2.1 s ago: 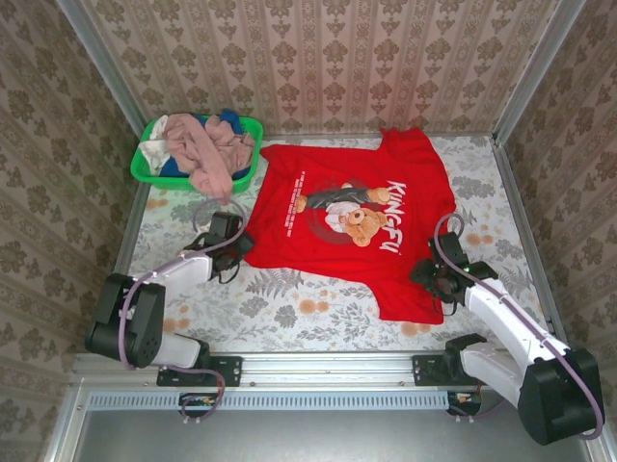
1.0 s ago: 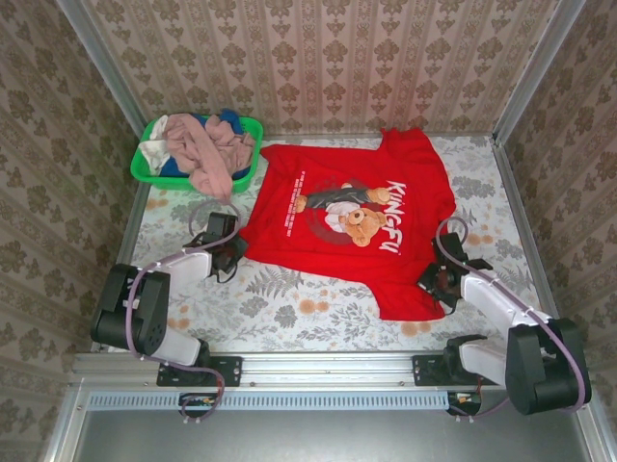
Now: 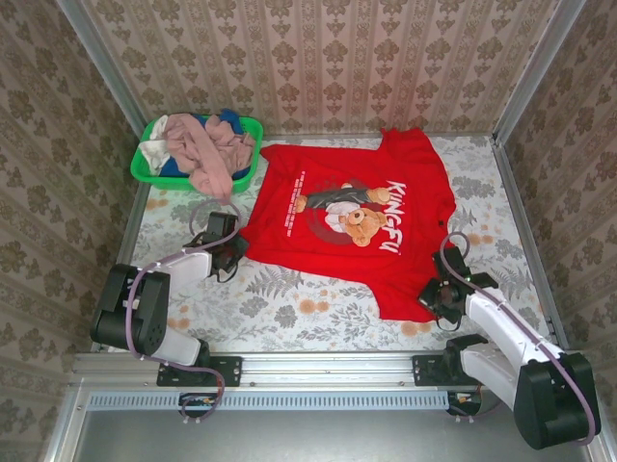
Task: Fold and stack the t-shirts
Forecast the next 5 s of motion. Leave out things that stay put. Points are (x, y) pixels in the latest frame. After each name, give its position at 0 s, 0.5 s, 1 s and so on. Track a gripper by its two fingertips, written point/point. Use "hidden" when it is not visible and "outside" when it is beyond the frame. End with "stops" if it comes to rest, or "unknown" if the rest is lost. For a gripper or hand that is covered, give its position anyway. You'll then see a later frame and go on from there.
red t-shirt with teddy bear print: (360, 217) (362, 214) (364, 205) (365, 198) (365, 197) (365, 196) (365, 195) (364, 202) (366, 221) (368, 239) (368, 239)
robot's left gripper: (238, 248)/(239, 248) (239, 235)/(239, 235) (249, 201)/(249, 200) (265, 177)/(265, 176) (270, 175)/(270, 175) (271, 176)/(271, 176) (263, 184)/(289, 168) (279, 207)/(294, 196) (270, 245)/(288, 233) (257, 213)/(287, 202) (257, 194)/(274, 191)
robot's right gripper: (429, 305)/(429, 305) (440, 294)/(440, 294) (451, 257)/(452, 257) (455, 225)/(455, 225) (452, 202)/(453, 202) (440, 190)/(441, 191) (429, 186)/(446, 198) (404, 224)/(417, 233) (407, 261)/(422, 271) (412, 231)/(431, 241) (410, 197)/(428, 205)

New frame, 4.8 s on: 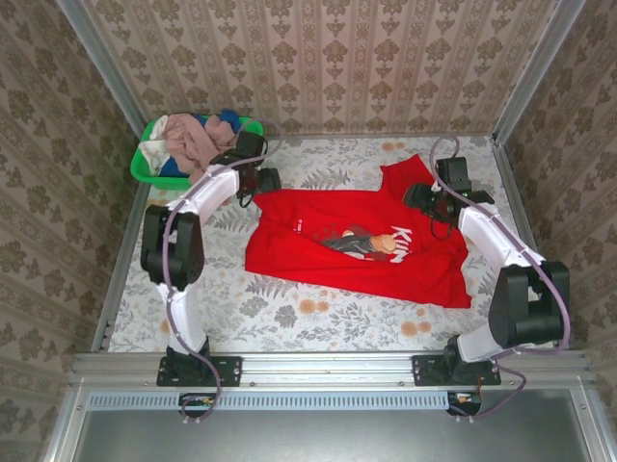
red t-shirt with teddy bear print: (368, 239) (368, 239) (373, 238) (380, 238) (382, 238) (383, 238) (384, 238) (384, 238) (384, 238) (383, 238) (378, 235)
robot's left gripper: (251, 190)/(273, 185) (257, 196)/(273, 191) (269, 197)/(287, 193) (269, 187)/(289, 182) (271, 186)/(284, 181) (281, 181)/(281, 181) (283, 184)/(283, 184) (282, 181)/(282, 180) (282, 180)/(282, 180) (284, 175)/(284, 175) (286, 154)/(286, 154)
robot's right gripper: (411, 198)/(429, 207) (411, 196)/(427, 204) (406, 190)/(419, 201) (428, 193)/(440, 205) (432, 196)/(444, 208) (435, 195)/(446, 207) (457, 173)/(470, 183) (452, 189)/(463, 194) (452, 197)/(458, 199) (457, 195)/(457, 195) (468, 184)/(468, 185)

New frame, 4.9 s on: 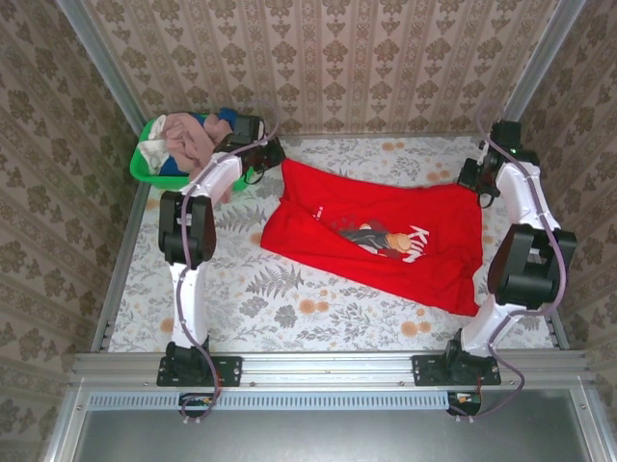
red t-shirt with teddy bear print: (379, 235) (376, 236) (376, 245) (376, 251) (378, 257) stops
robot's left gripper: (283, 157)/(283, 157) (286, 154)/(286, 154) (277, 170)/(277, 170) (271, 185)/(271, 185) (269, 214)/(269, 214) (267, 222)/(267, 222) (275, 205)/(298, 206) (298, 229)/(320, 228) stops
robot's right gripper: (467, 184)/(467, 184) (471, 196)/(471, 196) (479, 229)/(479, 229) (483, 255)/(483, 255) (478, 273)/(478, 273) (473, 280)/(478, 285) (453, 241)/(474, 254) (420, 255)/(424, 257) (422, 253)/(422, 253) (410, 259)/(416, 261) (413, 257)/(413, 257)

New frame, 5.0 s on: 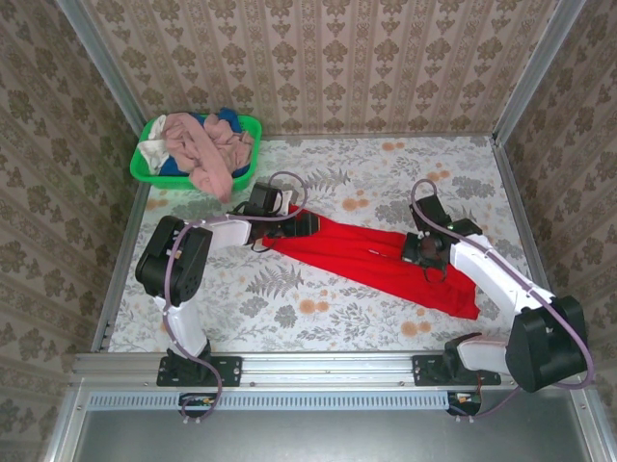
red t-shirt with teddy bear print: (378, 259) (376, 259) (375, 259) (389, 246) (358, 231) (350, 226) (348, 223) (346, 219) stops
robot's left gripper: (295, 228)/(317, 226) (294, 227)/(315, 225) (302, 197)/(324, 196) (294, 245)/(317, 242) (307, 264)/(332, 264) (305, 249)/(331, 251) (308, 263)/(315, 263) (320, 291)/(327, 291) (301, 257)/(324, 258) (254, 221)/(281, 220) (242, 221)/(271, 222)
robot's right gripper: (413, 258)/(413, 258) (399, 269)/(414, 274) (426, 248)/(441, 263) (426, 207)/(440, 223) (362, 165)/(379, 175) (349, 166)/(368, 176) (357, 198)/(369, 204) (344, 187)/(355, 192) (346, 195)/(368, 197) (320, 268)/(339, 242) (316, 310)/(325, 282)

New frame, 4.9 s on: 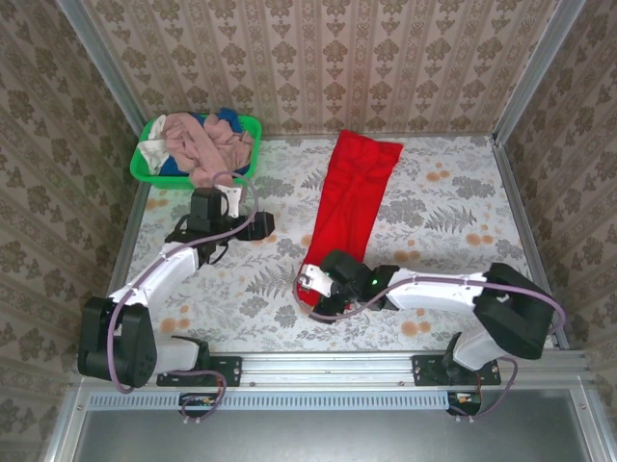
red t-shirt with teddy bear print: (345, 218) (348, 216) (350, 215) (352, 213) (351, 207) (351, 203) (352, 199) (353, 198) (353, 198) (354, 202) (354, 225)
robot's left gripper: (243, 219)/(271, 220) (242, 225)/(270, 226) (236, 221)/(265, 226) (253, 226)/(278, 245) (258, 225)/(281, 247) (257, 222)/(281, 244) (260, 224)/(284, 246) (262, 224)/(286, 247) (263, 226)/(288, 248) (258, 228)/(286, 241) (283, 229)/(305, 224)
robot's right gripper: (313, 309)/(322, 279) (320, 299)/(322, 294) (330, 295)/(330, 295) (347, 250)/(347, 250) (350, 210)/(350, 209) (352, 208)/(352, 207) (352, 205)/(355, 198) (352, 217)/(367, 192) (342, 258)/(348, 235) (348, 252)/(349, 251) (356, 282)/(356, 281)

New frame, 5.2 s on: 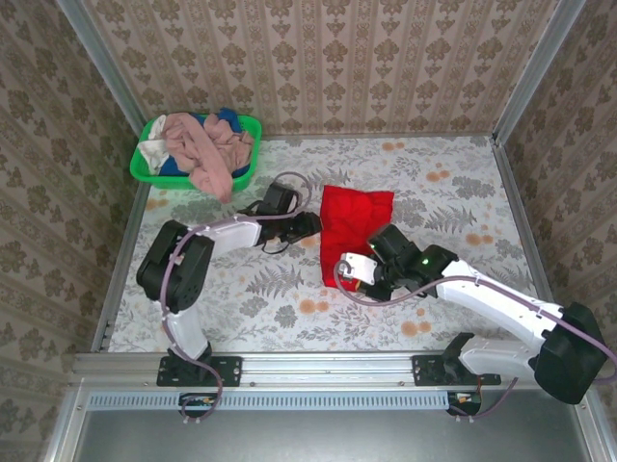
red t-shirt with teddy bear print: (355, 236) (355, 238) (356, 232) (355, 220) (355, 212) (357, 220) (360, 223) stops
robot's left gripper: (308, 232)/(319, 228) (323, 236)/(324, 235) (323, 236)/(324, 236) (323, 237)/(323, 237) (323, 237)/(323, 237) (323, 237)/(323, 237) (323, 237)/(323, 237) (323, 237)/(323, 237) (323, 237)/(323, 237) (321, 236)/(324, 234) (325, 193)/(335, 192)
robot's right gripper: (358, 285)/(358, 284) (361, 288)/(361, 287) (361, 255)/(361, 254) (359, 198)/(359, 198) (349, 180)/(349, 179) (357, 194)/(357, 194) (360, 189)/(360, 188) (362, 194)/(362, 194) (375, 200)/(375, 200) (372, 195)/(397, 180) (383, 201)/(403, 200)

